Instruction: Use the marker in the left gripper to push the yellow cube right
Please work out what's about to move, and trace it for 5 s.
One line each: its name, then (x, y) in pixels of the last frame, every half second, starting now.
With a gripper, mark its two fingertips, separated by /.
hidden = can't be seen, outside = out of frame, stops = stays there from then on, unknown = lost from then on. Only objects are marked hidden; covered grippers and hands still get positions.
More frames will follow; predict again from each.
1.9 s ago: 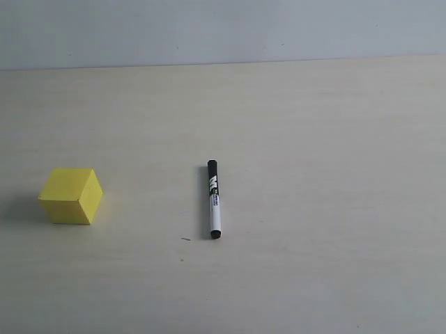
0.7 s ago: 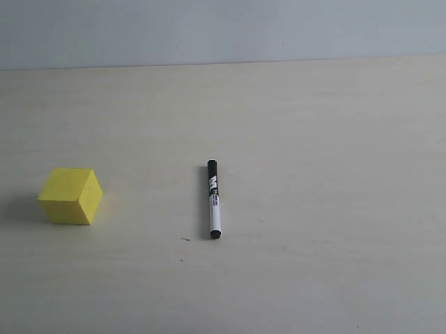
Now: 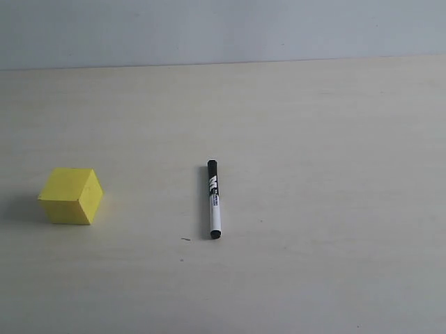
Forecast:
robot's left gripper: outside (118, 113)/(119, 113) (186, 164)/(205, 166) (196, 214)/(233, 212) (198, 214)/(235, 212) (234, 210)/(264, 208) (232, 218)/(261, 215) (238, 212)/(267, 209) (275, 150)/(276, 150) (332, 93)/(333, 93) (284, 113)/(285, 113)

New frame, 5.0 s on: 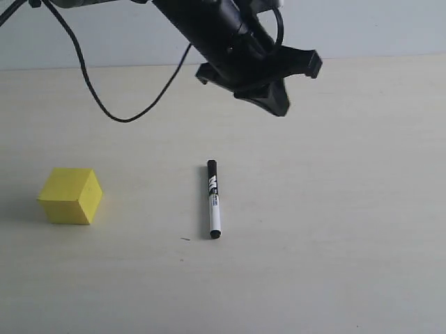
black and white marker: (214, 199) (214, 199) (214, 199) (214, 199) (214, 199) (214, 199) (217, 197) (252, 79) (97, 74) (0, 143) (0, 164)
robot's left gripper: (284, 113)/(285, 113) (210, 150)/(244, 157) (206, 199)/(237, 204) (196, 196)/(227, 200) (195, 199)/(226, 203) (196, 210)/(227, 213) (208, 208)/(220, 211) (231, 83)/(237, 95) (80, 76)/(80, 88) outside outside

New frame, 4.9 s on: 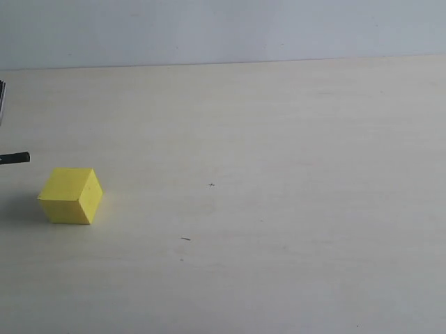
black and white marker: (0, 162) (0, 171) (0, 175) (0, 166) (0, 189) (0, 196) (0, 197) (0, 198) (0, 195) (0, 153) (0, 160)
yellow cube: (71, 196) (71, 196) (71, 196) (71, 196) (71, 196) (71, 196) (72, 194) (73, 191) (74, 188) stops

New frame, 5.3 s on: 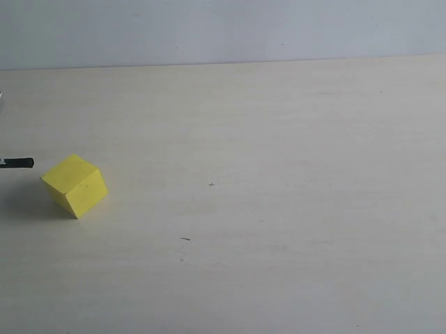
black and white marker: (0, 164) (1, 177) (3, 190) (17, 188) (10, 189) (24, 188) (27, 185) (39, 188) (66, 197) (74, 208) (113, 213)
yellow cube: (75, 186) (84, 189) (93, 192) (96, 193) (96, 193) (101, 194) (110, 195) (130, 199) (151, 204) (162, 204) (192, 202)
robot's left gripper: outside (14, 179)/(6, 189) (12, 189)/(6, 200) outside (6, 196)/(4, 204) (5, 183)/(0, 194) (19, 182)/(14, 192) (40, 187)/(35, 198) (43, 200)/(37, 210) (70, 208)/(64, 219) (82, 214)/(78, 225)

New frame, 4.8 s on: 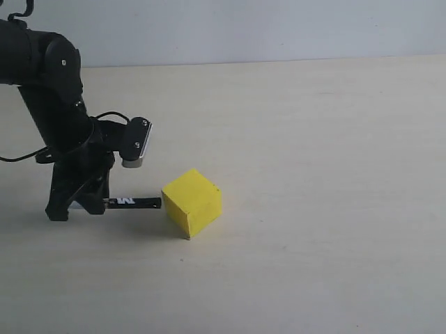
black and white marker: (114, 204) (112, 226) (120, 214) (112, 181) (135, 185) (149, 187) (180, 185) (212, 186) (224, 188) (236, 191) (194, 182)
yellow cube: (192, 202) (192, 202) (207, 193) (210, 191) (212, 191) (236, 192) (262, 194) (283, 196) (295, 197) (307, 199) (307, 199)
robot's left gripper: (101, 204)/(96, 215) (93, 231)/(92, 242) (124, 212)/(126, 223) (97, 182)/(95, 194) (104, 193)/(100, 203) (156, 189)/(152, 199) (134, 186)/(131, 196) (194, 180)/(192, 190) (155, 176)/(152, 186) (222, 188)/(220, 199) (184, 181)/(182, 191)

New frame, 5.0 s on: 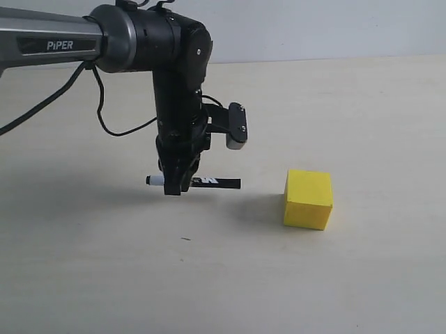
black and white marker: (194, 182) (270, 202) (255, 203) (275, 197) (275, 194) (296, 214) (286, 204) (293, 209) (294, 198) (296, 188) (319, 194)
yellow cube: (307, 199) (340, 204) (340, 204) (358, 203) (363, 202) (370, 207) (375, 207) (375, 207) (379, 207) (384, 207) (394, 206)
robot's left gripper: (184, 181)/(182, 191) (255, 198)/(253, 210) (239, 203)/(240, 214) (275, 194)/(277, 206) (251, 184)/(251, 195) (281, 210)/(281, 223) (272, 201)/(272, 213) (278, 207)/(278, 219) (288, 205)/(289, 217) (281, 187)/(283, 200) (304, 194)/(307, 207)

